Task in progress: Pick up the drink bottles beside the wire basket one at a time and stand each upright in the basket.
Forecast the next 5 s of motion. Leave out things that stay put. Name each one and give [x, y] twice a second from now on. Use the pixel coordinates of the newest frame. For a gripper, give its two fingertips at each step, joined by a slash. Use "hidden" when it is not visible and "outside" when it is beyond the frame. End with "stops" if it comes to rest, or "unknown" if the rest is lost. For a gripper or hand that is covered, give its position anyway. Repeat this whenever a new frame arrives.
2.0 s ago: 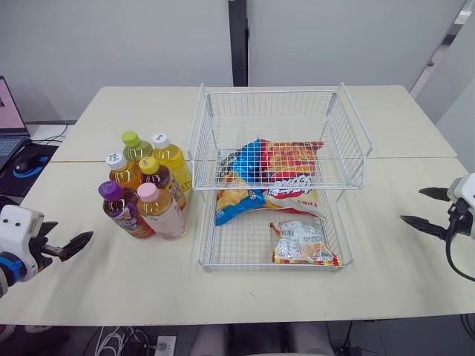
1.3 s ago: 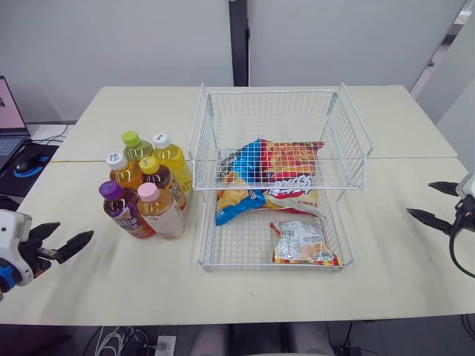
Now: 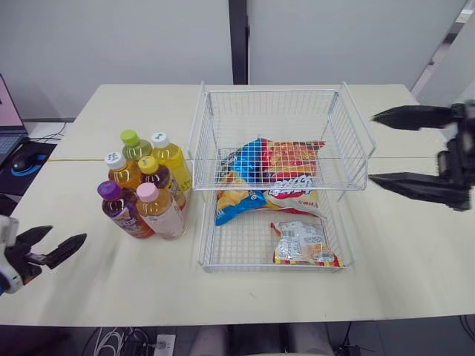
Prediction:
purple-capped iced tea bottle: [127, 211] [127, 211] [127, 211] [127, 211] [127, 211] [125, 212] [123, 214] [88, 193] [55, 151] [99, 104] [162, 67]
left gripper: [53, 226]/[87, 234] [48, 227]/[84, 237] [58, 202]/[94, 214] [76, 182]/[112, 194] [90, 179]/[125, 189] [93, 180]/[125, 188] [96, 185]/[122, 190] [61, 157]/[85, 162] [29, 102]/[50, 111] [83, 45]/[101, 53] [165, 2]/[179, 7]
right gripper: [372, 118]/[367, 177] [298, 147]/[305, 204] [293, 161]/[305, 219] [291, 163]/[304, 220] [286, 162]/[300, 220] [288, 160]/[303, 219] [293, 155]/[308, 217] [301, 140]/[314, 201] [321, 116]/[328, 173] [346, 100]/[344, 154] [366, 92]/[356, 145]

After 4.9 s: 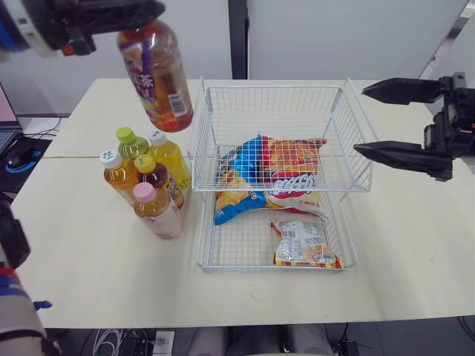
purple-capped iced tea bottle: [154, 67] [194, 67] [224, 67] [193, 65] [137, 70] [41, 148] [80, 198] [113, 205] [112, 213] [111, 221] [111, 221]
white two-tier wire basket: [278, 177] [293, 175] [315, 177] [304, 174] [300, 174] stops
left gripper: [152, 2]/[165, 8] [218, 0]/[232, 4] [256, 0]/[269, 4] [214, 0]/[226, 4] [140, 0]/[156, 0] [18, 85]/[40, 90] [56, 147]/[78, 152] [95, 164]/[113, 167] [91, 174]/[113, 177] [82, 181]/[120, 191] [82, 184]/[119, 194]
right gripper: [361, 92]/[353, 146] [382, 91]/[368, 142] [384, 97]/[370, 149] [379, 100]/[367, 151] [359, 102]/[350, 155] [318, 113]/[318, 171] [297, 136]/[308, 195] [295, 137]/[307, 198] [290, 144]/[303, 204] [284, 145]/[296, 206] [282, 150]/[293, 207]

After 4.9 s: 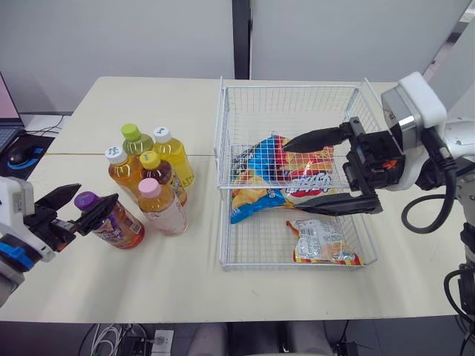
purple-capped iced tea bottle: [111, 221] [111, 221] [111, 221] [110, 220] [93, 211] [57, 168] [67, 101] [142, 46] [230, 45] [317, 78] [335, 88]
left gripper: [82, 184]/[119, 194] [85, 184]/[121, 194] [83, 187]/[120, 197] [84, 191]/[110, 195] [67, 178]/[94, 184] [26, 121]/[50, 130] [35, 46]/[54, 51] [122, 0]/[141, 0] [227, 6]/[243, 12] [331, 21]/[347, 42] [353, 35]/[368, 53]
right gripper: [282, 148]/[293, 206] [282, 154]/[293, 211] [281, 154]/[294, 212] [281, 153]/[295, 212] [287, 133]/[295, 188] [297, 117]/[303, 171] [315, 103]/[316, 156] [341, 87]/[337, 142] [349, 95]/[342, 147] [367, 98]/[353, 145] [392, 94]/[371, 139]

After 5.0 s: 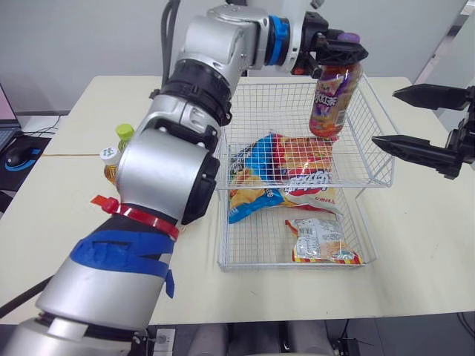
white-capped orange drink bottle: [130, 182] [130, 182] hidden [130, 182] [130, 182] [130, 182] [130, 182] [130, 182] [128, 182] [126, 182] [82, 148]
left gripper: [353, 35]/[368, 53] [352, 28]/[376, 59] [334, 5]/[357, 10] [254, 0]/[276, 1] [160, 51]/[185, 55] [68, 137]/[99, 142] [53, 162]/[86, 169] [89, 147]/[123, 155] [98, 148]/[128, 153] [102, 152]/[124, 155] [51, 106]/[74, 112]
right gripper: [392, 94]/[371, 139] [407, 85]/[381, 129] [408, 84]/[383, 129] [396, 85]/[375, 134] [358, 94]/[343, 145] [303, 107]/[297, 158] [277, 118]/[276, 169] [269, 127]/[272, 178] [269, 129]/[272, 180] [271, 130]/[273, 181] [277, 124]/[279, 175]

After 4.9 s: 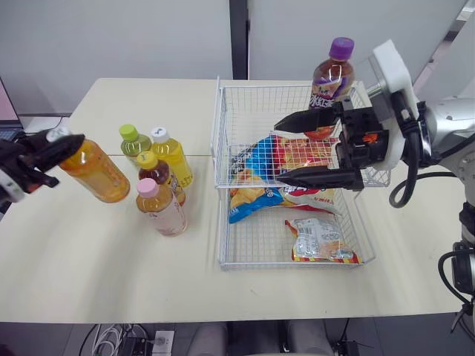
white-capped orange drink bottle: [90, 166] [49, 74] [132, 70] [215, 65] [256, 68] [270, 76] [283, 84] [291, 84] stops
left gripper: [61, 130]/[85, 136] [13, 9]/[33, 16] [114, 5]/[131, 13] [216, 1]/[229, 10] [264, 6]/[277, 18] [277, 17]/[291, 34] [291, 28]/[305, 49] [298, 29]/[314, 52] [288, 17]/[307, 41] [266, 4]/[288, 14] [214, 0]/[238, 1]
right gripper: [273, 127]/[275, 178] [292, 114]/[292, 163] [312, 105]/[308, 153] [332, 95]/[323, 143] [351, 91]/[339, 139] [370, 91]/[354, 137] [389, 91]/[369, 136] [397, 90]/[375, 135] [397, 92]/[374, 136] [396, 90]/[373, 135] [386, 87]/[365, 134]

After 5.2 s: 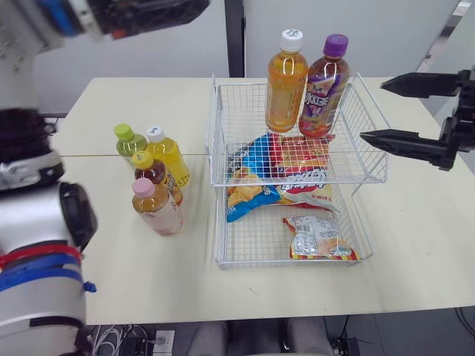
green-capped green tea bottle: [142, 156] [142, 156] [142, 156] [142, 156] [142, 156] [141, 155] [139, 135] [141, 91] [143, 47] [162, 21] [208, 21]
left gripper: [186, 0]/[211, 1] [63, 43]/[99, 59] [19, 125]/[55, 130] [73, 128]/[108, 134] [101, 120]/[135, 125] [114, 120]/[141, 125] [123, 121]/[141, 124] outside outside outside outside
right gripper: [380, 86]/[360, 134] [306, 113]/[304, 168] [271, 104]/[268, 153] [268, 108]/[264, 156] [267, 113]/[265, 162] [268, 117]/[265, 168] [277, 115]/[274, 166] [303, 103]/[296, 154] [328, 92]/[317, 141] [345, 85]/[333, 135] [351, 88]/[341, 139]

